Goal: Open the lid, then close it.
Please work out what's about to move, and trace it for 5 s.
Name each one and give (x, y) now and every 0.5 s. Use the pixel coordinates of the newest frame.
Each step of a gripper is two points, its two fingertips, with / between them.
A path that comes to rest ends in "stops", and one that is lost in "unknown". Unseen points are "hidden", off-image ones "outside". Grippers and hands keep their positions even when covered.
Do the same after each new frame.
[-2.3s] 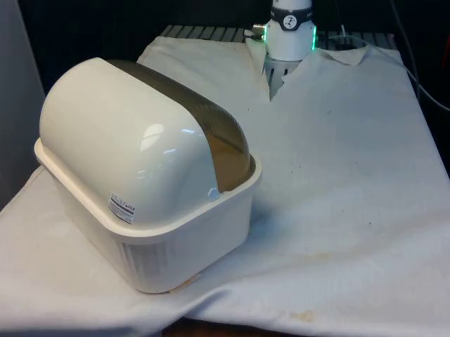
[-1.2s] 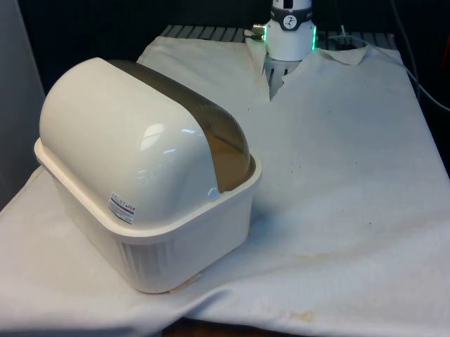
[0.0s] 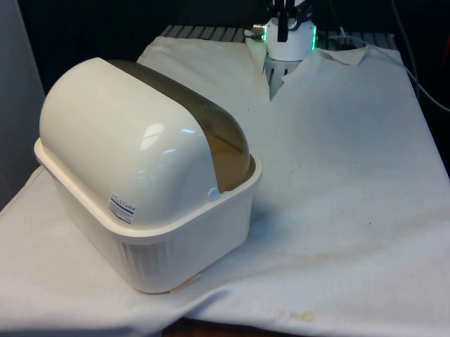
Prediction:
black robot gripper: (280, 41)/(285, 41) (278, 58)/(283, 59) (275, 73)/(281, 74) (273, 82)/(279, 83) (271, 90)/(277, 91) (265, 100)/(272, 100) (257, 105)/(263, 106) (249, 108)/(255, 110) (240, 111)/(246, 113) (236, 114)/(241, 115) (234, 114)/(239, 116)

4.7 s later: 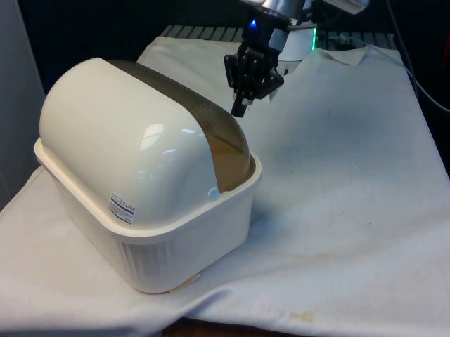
black robot gripper: (234, 114)/(240, 116) (234, 113)/(239, 115) (235, 115)/(240, 117) (237, 118)/(242, 120) (235, 120)/(241, 122) (227, 121)/(233, 124) (218, 119)/(223, 122) (215, 119)/(221, 122) (212, 117)/(218, 120) stops

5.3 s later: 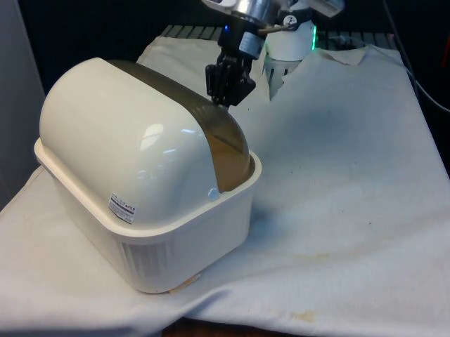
black robot gripper: (213, 119)/(218, 122) (211, 121)/(216, 124) (210, 119)/(214, 121) (210, 120)/(214, 122) (214, 120)/(219, 123) (220, 121)/(225, 124) (218, 121)/(223, 123) (213, 119)/(218, 122) (208, 117)/(213, 120) (202, 111)/(207, 114) (196, 102)/(201, 105)

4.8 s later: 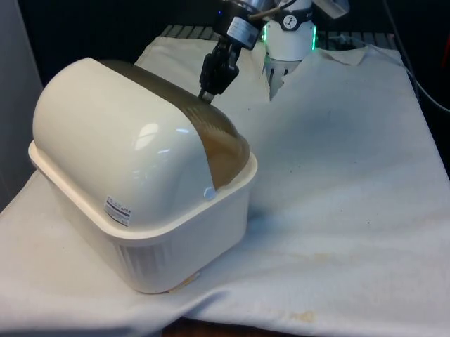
translucent brown lid: (177, 114) (176, 113) (172, 112) (168, 111) (165, 111) (161, 111) (156, 111) (152, 112) stops
black robot gripper: (198, 105)/(203, 107) (193, 98)/(198, 100) (186, 94)/(191, 97) (179, 87)/(184, 90) (173, 82)/(178, 85) (165, 79)/(170, 83) (157, 76)/(162, 79) (148, 67)/(153, 70) (142, 43)/(147, 46) (145, 30)/(150, 34) (154, 34)/(159, 37)

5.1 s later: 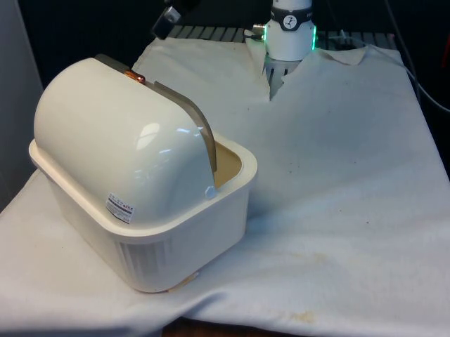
black robot gripper: (155, 34)/(160, 38) (163, 44)/(168, 47) (167, 51)/(173, 54) (159, 48)/(165, 51) (146, 41)/(152, 45) (135, 47)/(141, 51) (124, 56)/(131, 60) (113, 60)/(120, 64) (102, 64)/(109, 67) (108, 69)/(115, 73) (116, 73)/(123, 76)

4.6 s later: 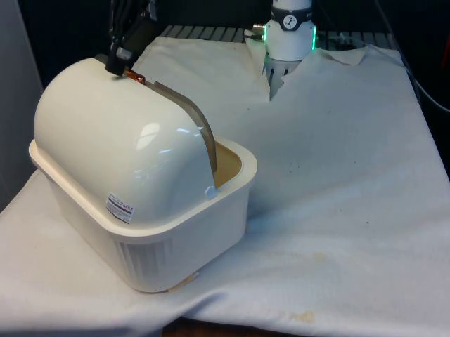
translucent brown lid: (150, 113) (150, 113) (151, 113) (151, 113) (150, 113) (150, 113) (150, 113) (153, 114) (158, 114) (167, 113) (173, 113)
black robot gripper: (110, 70)/(117, 74) (118, 74)/(125, 77) (134, 75)/(142, 78) (146, 71)/(154, 73) (140, 56)/(148, 58) (126, 52)/(134, 54) (125, 64)/(133, 66) (133, 74)/(140, 77) (147, 80)/(154, 83) (170, 82)/(177, 84) (186, 84)/(193, 86)

